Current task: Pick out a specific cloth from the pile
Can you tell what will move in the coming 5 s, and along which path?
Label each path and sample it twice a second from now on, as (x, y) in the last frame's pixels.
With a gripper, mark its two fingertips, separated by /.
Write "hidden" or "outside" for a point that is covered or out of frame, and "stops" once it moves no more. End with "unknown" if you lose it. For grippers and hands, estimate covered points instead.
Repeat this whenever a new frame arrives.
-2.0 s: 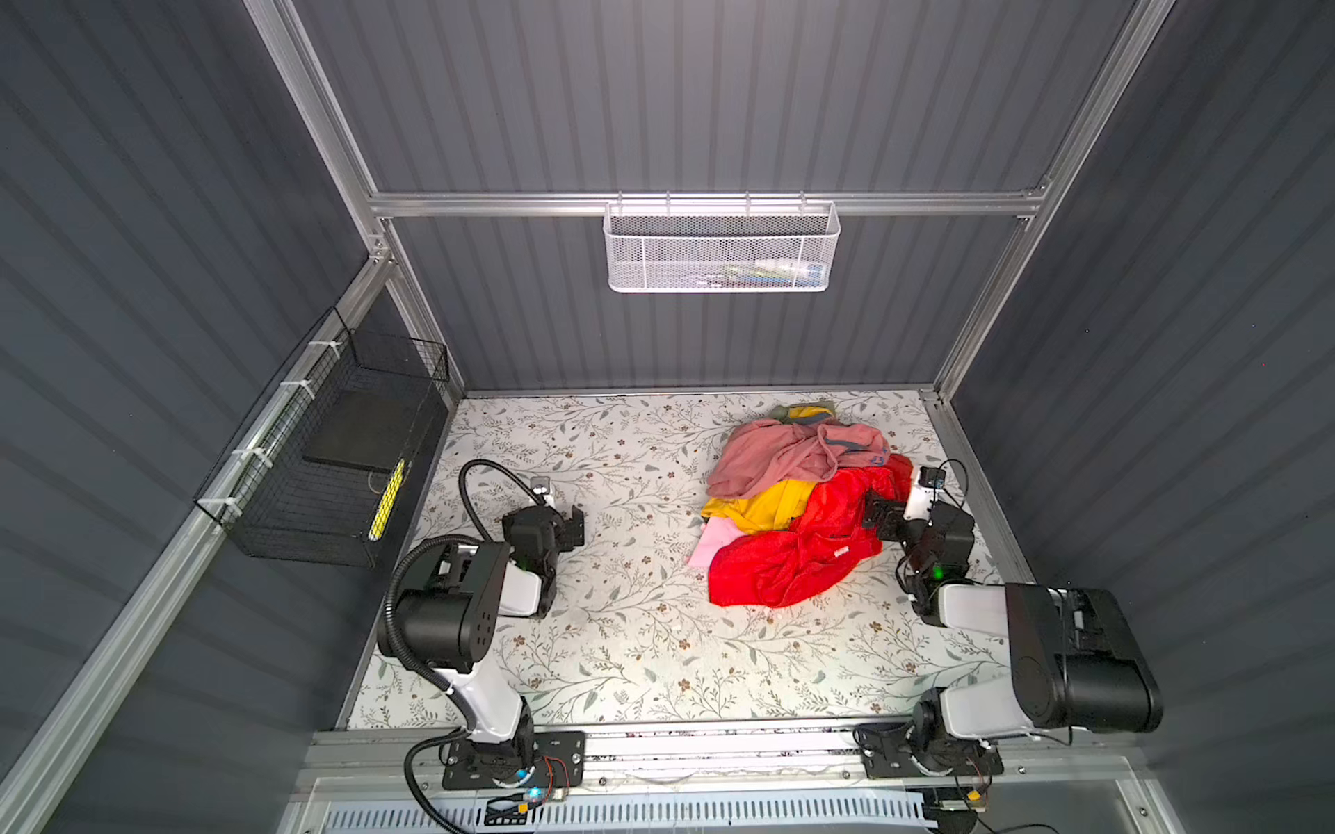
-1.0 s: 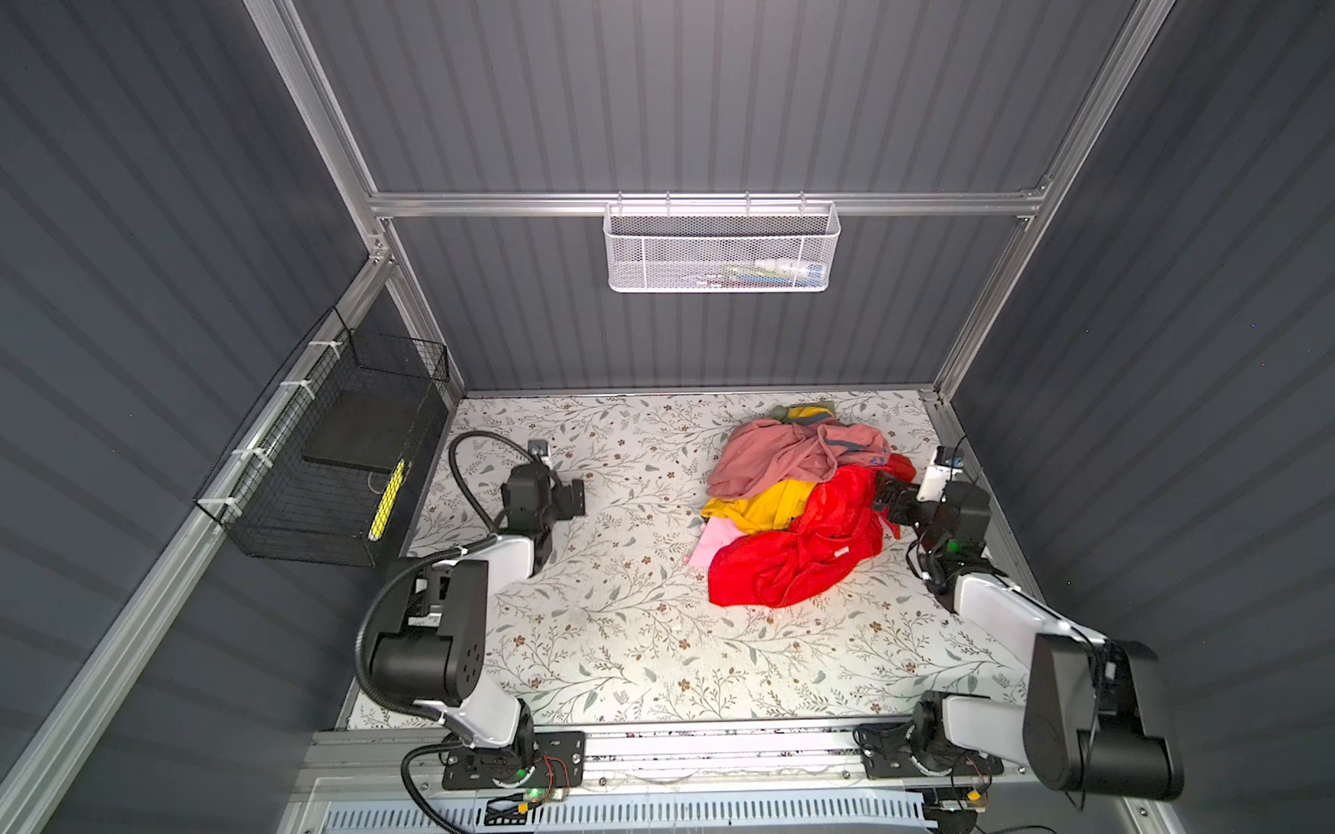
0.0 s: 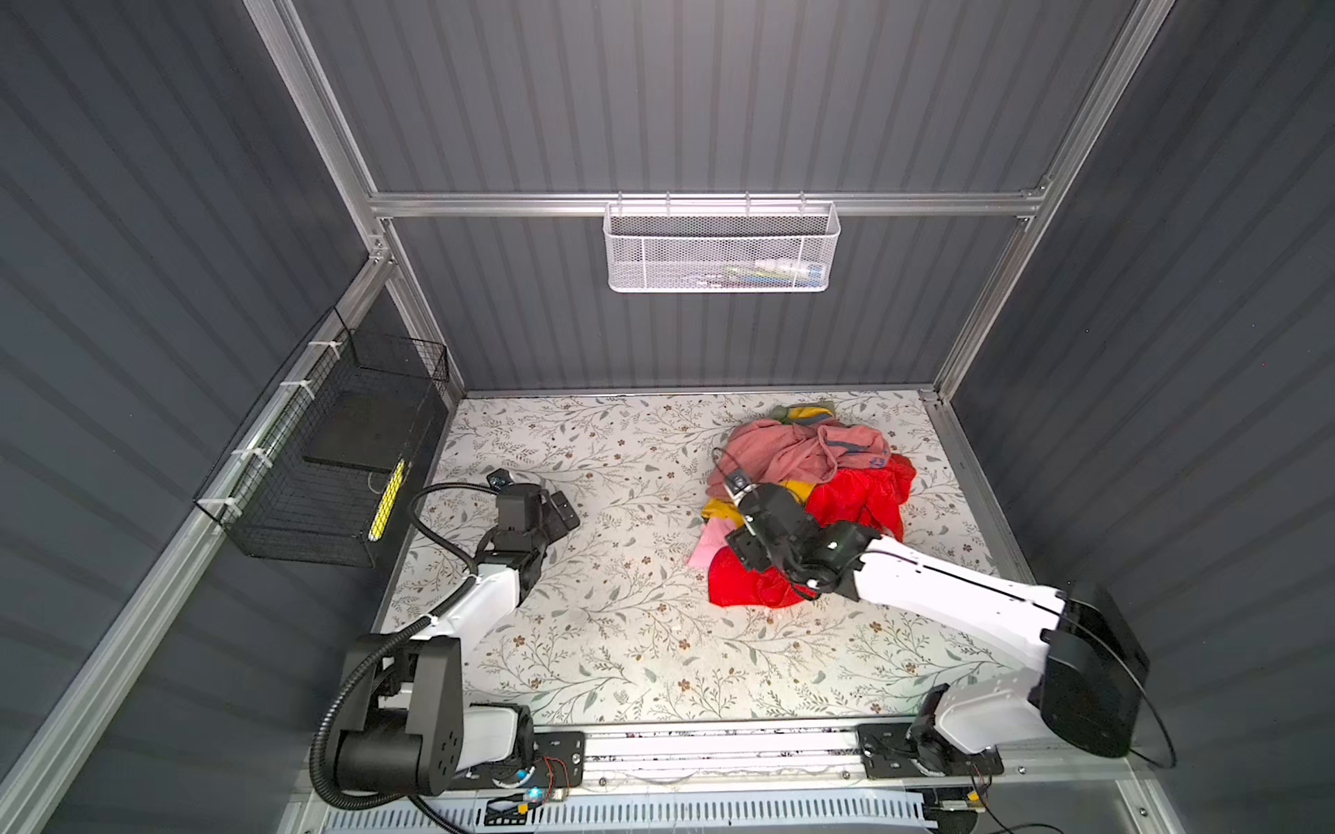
light pink cloth: (724, 538) (724, 538) (724, 538) (724, 538) (748, 485) (800, 460) (821, 454) (814, 475) (812, 496) stops
yellow cloth: (765, 500) (765, 500) (765, 500) (765, 500) (772, 484) (788, 452) (800, 441) (788, 461) (787, 483) stops
olive green cloth: (795, 423) (795, 423) (795, 423) (795, 423) (764, 469) (753, 493) (755, 496) (749, 490) (753, 479) stops
robot's left gripper: (518, 527)/(563, 502) (514, 534)/(558, 508) (512, 536)/(557, 510) (512, 538)/(557, 511) (513, 537)/(559, 512) (518, 537)/(565, 514) (522, 534)/(568, 513) (524, 536)/(570, 516) (559, 533)/(604, 522) (727, 514)/(761, 529) (768, 502)/(804, 515)
robot's right gripper: (735, 533)/(772, 506) (698, 559)/(724, 528) (690, 561)/(708, 539) (709, 553)/(711, 551) (757, 465)/(760, 464) (826, 424)/(829, 424) (854, 406)/(857, 406) (861, 444)/(865, 444) (863, 481)/(866, 481) (845, 461)/(848, 461) (833, 461)/(836, 461)

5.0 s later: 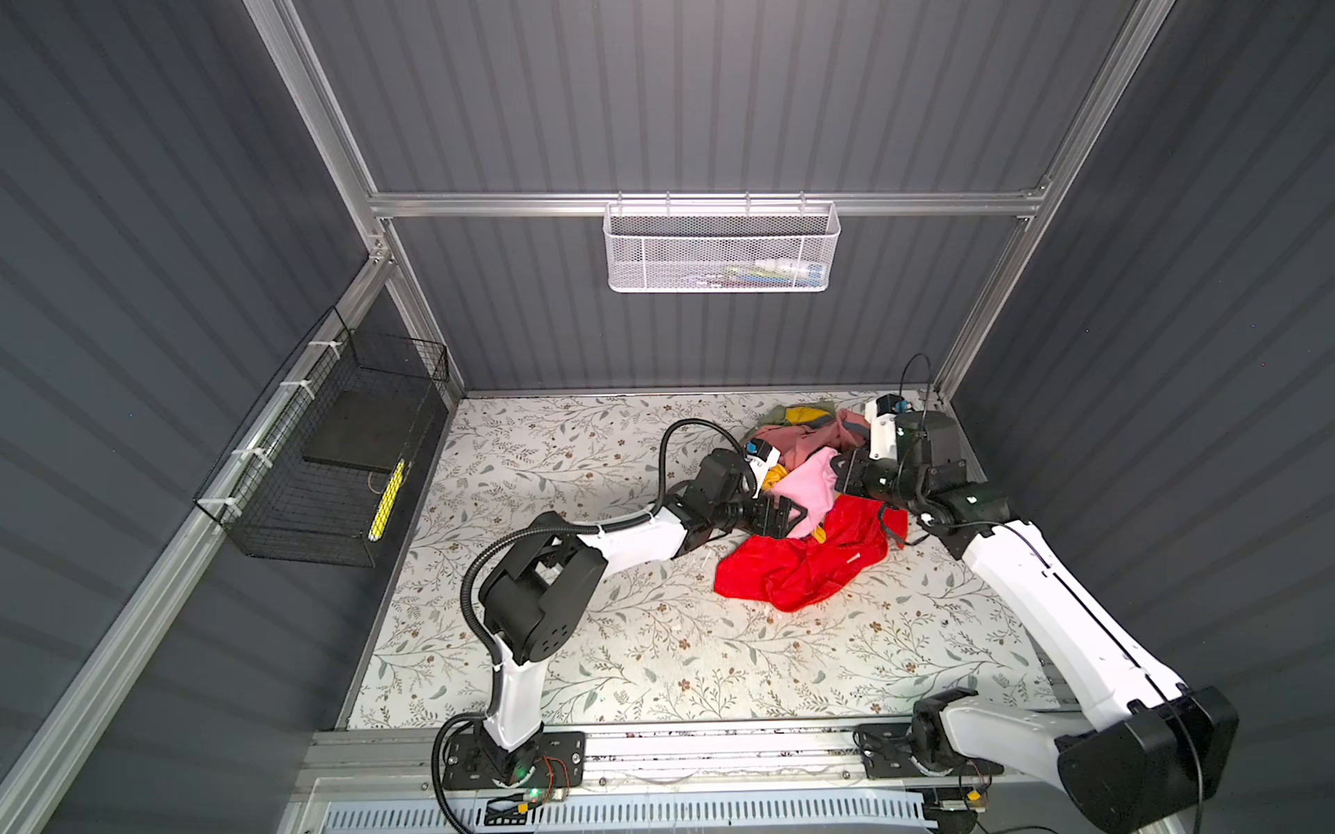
light pink cloth: (805, 492) (803, 490) (806, 498) (807, 492) (805, 475) (801, 475) (758, 547) (754, 557) (757, 559) (759, 561) (760, 548)
yellow cloth: (786, 486) (793, 490) (789, 490) (795, 475) (807, 446) (823, 444) (777, 506) (772, 517) (776, 519) stops
dusty rose cloth: (805, 442) (816, 440) (821, 443) (830, 439) (845, 430) (849, 435) (806, 451) stops
red cloth: (809, 557) (809, 557) (804, 560) (803, 560) (803, 559) (793, 574) stops
olive green cloth: (757, 477) (757, 477) (757, 477) (755, 485) (751, 498) (743, 508) (743, 468) stops
robot's left gripper: (770, 500)/(806, 513) (787, 494)/(793, 495) (775, 481)/(793, 488) (786, 488)/(787, 489) (786, 456)/(787, 456) (782, 439)/(784, 440) (771, 410)/(778, 413) (729, 460)/(757, 473) (705, 566)/(740, 586) (712, 560)/(741, 576) (734, 542)/(736, 543)
robot's right gripper: (833, 462)/(835, 462) (825, 465)/(844, 469) (822, 479)/(854, 488) (823, 479)/(852, 489) (830, 483)/(863, 497) (829, 476)/(865, 492) (826, 499)/(859, 513) (821, 504)/(853, 516) (808, 507)/(840, 518) (801, 508)/(834, 519) (798, 509)/(825, 519)

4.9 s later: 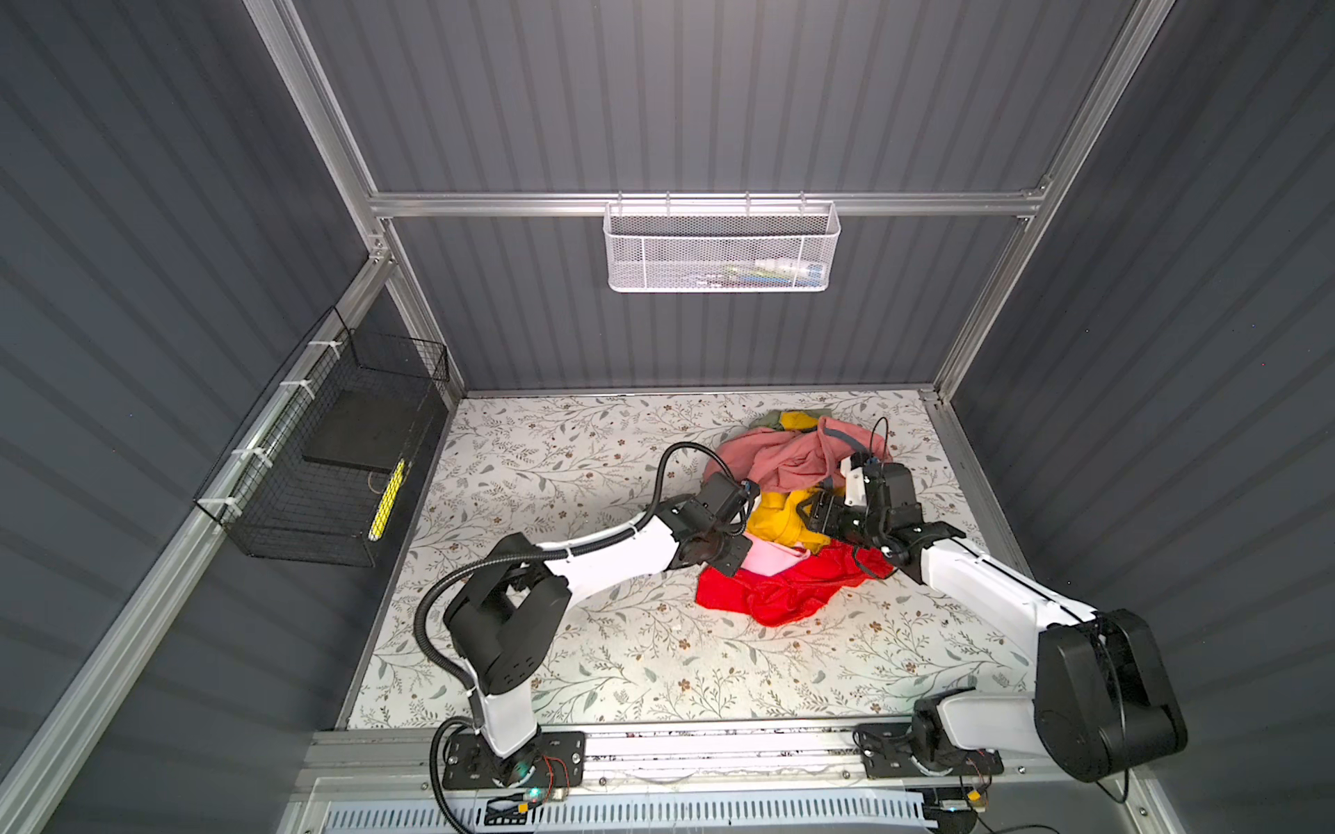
light pink cloth: (761, 555) (754, 504) (752, 459) (766, 427) (772, 402) (715, 388) (685, 403) (672, 411) (617, 419) (563, 427) (533, 445)
yellow cloth: (782, 517) (787, 507) (795, 493) (806, 474) (811, 467) (766, 500) (754, 523) (751, 523) (743, 518) (735, 512) (730, 509)
dusty rose cloth: (795, 457) (814, 443) (818, 433) (834, 427) (847, 427) (811, 465) (799, 475) stops
olive green cloth: (751, 457) (739, 490) (724, 500) (719, 492) (718, 486) (718, 495) (728, 474) stops
robot's left gripper: (735, 549)/(737, 550) (731, 474)/(733, 475) (718, 426)/(720, 428) (755, 341)/(757, 343) (759, 299)/(760, 301) (725, 221)/(728, 222) (701, 236)/(704, 238) (625, 221)/(628, 222) (471, 251)/(474, 252) (470, 246)/(472, 247) (527, 330)/(529, 331)
robot's right gripper: (797, 508)/(826, 518) (801, 506)/(826, 518) (804, 503)/(833, 519) (808, 505)/(838, 521) (809, 508)/(840, 525) (808, 512)/(840, 529) (814, 498)/(846, 515) (833, 470)/(867, 487) (842, 477)/(880, 492) (835, 481)/(874, 494) (831, 483)/(870, 495)

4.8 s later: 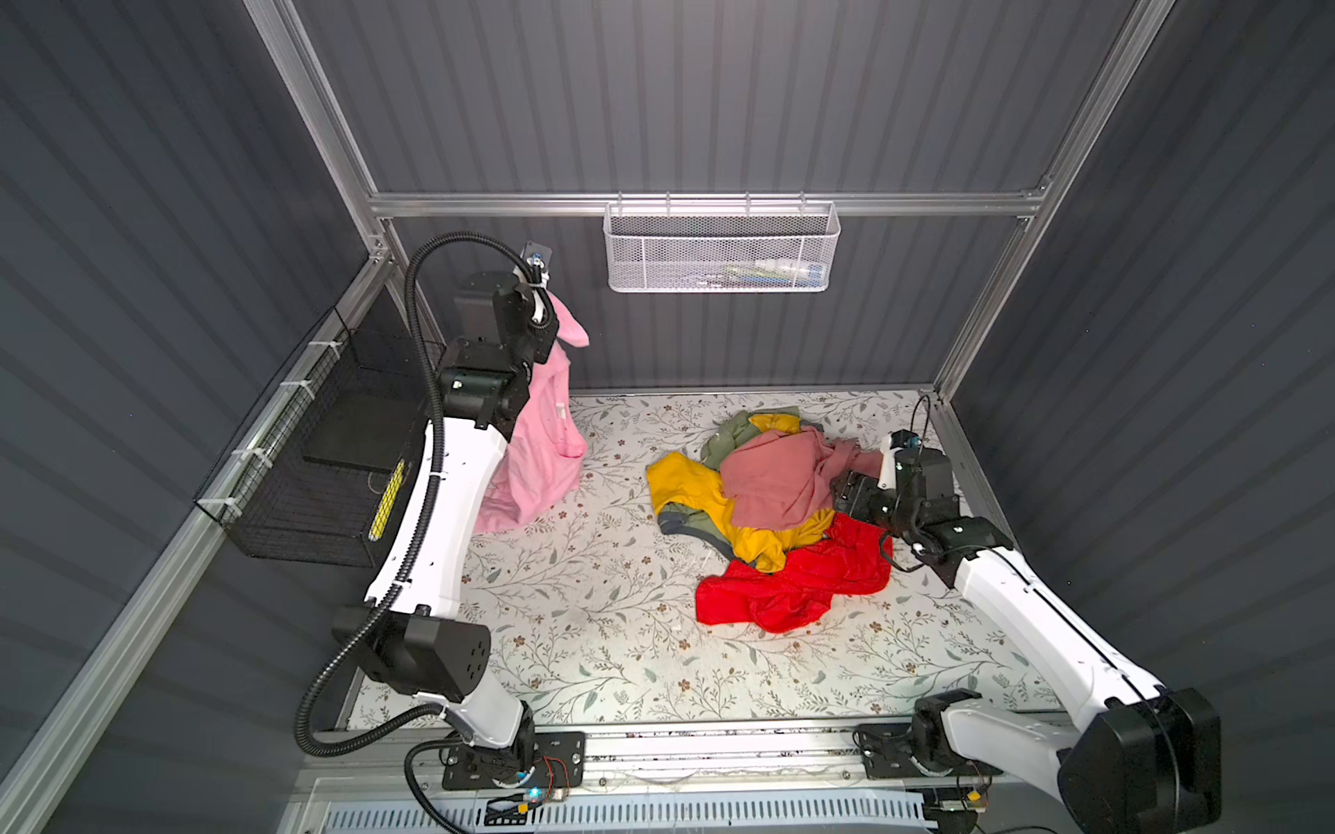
light pink cloth: (532, 436) (537, 464) (544, 473) (544, 473) (544, 476) (545, 477) (558, 465) (569, 454) stops
robot's left gripper: (519, 301)/(522, 302) (496, 379)/(499, 380) (525, 472)/(527, 472) (515, 499)/(563, 501) (519, 471)/(571, 474) (540, 505)/(585, 507) (577, 492)/(582, 493) (579, 476)/(583, 479) (567, 472)/(573, 478) (540, 442)/(577, 469) (533, 441)/(584, 456)
robot's right gripper: (831, 482)/(870, 495) (829, 484)/(868, 496) (816, 485)/(855, 495) (815, 486)/(855, 495) (815, 484)/(856, 493) (822, 486)/(866, 495) (826, 487)/(871, 497) (826, 484)/(871, 492) (819, 481)/(864, 487) (825, 476)/(874, 480) (854, 497)/(908, 497)

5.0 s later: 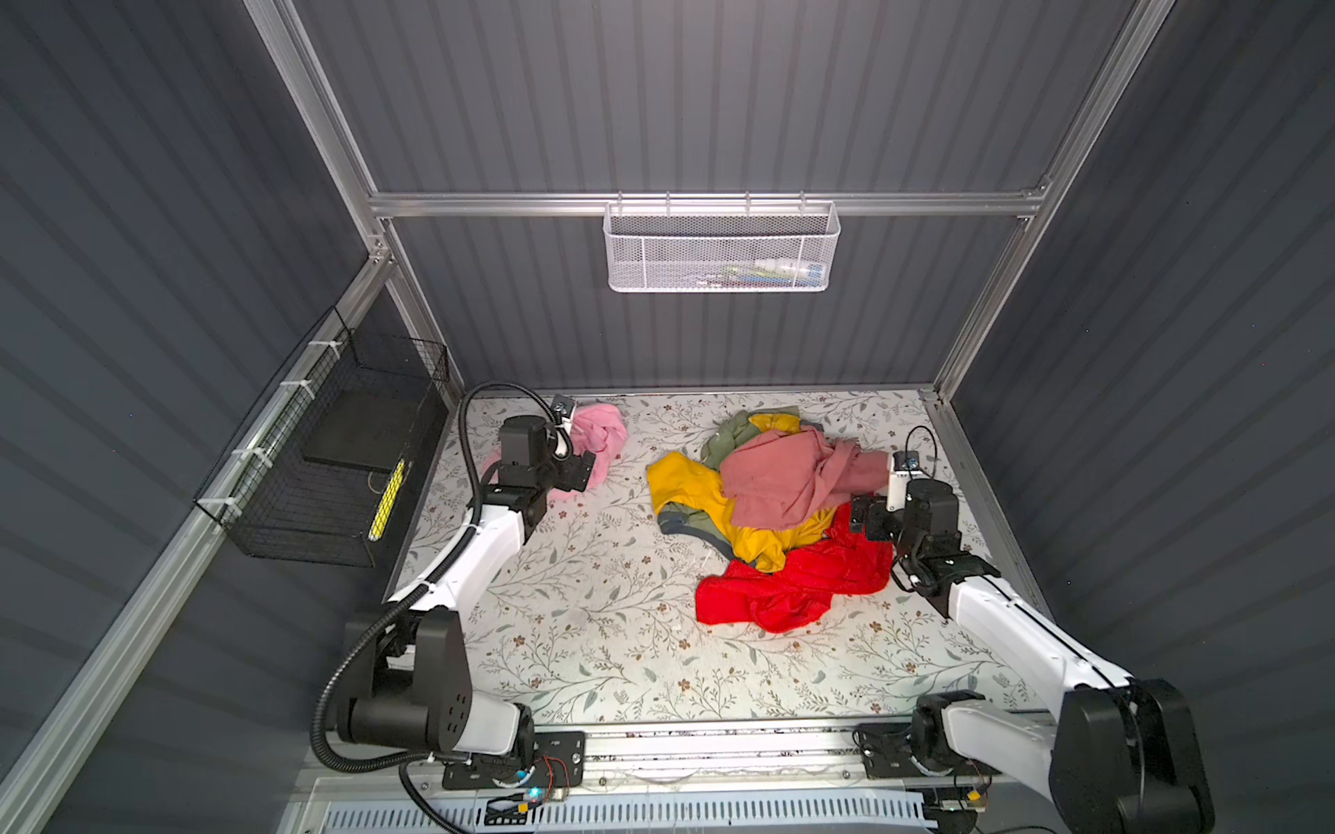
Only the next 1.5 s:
robot's left gripper: (535, 437)/(585, 453) (517, 509)/(569, 512) (519, 518)/(568, 516) (517, 509)/(566, 505)

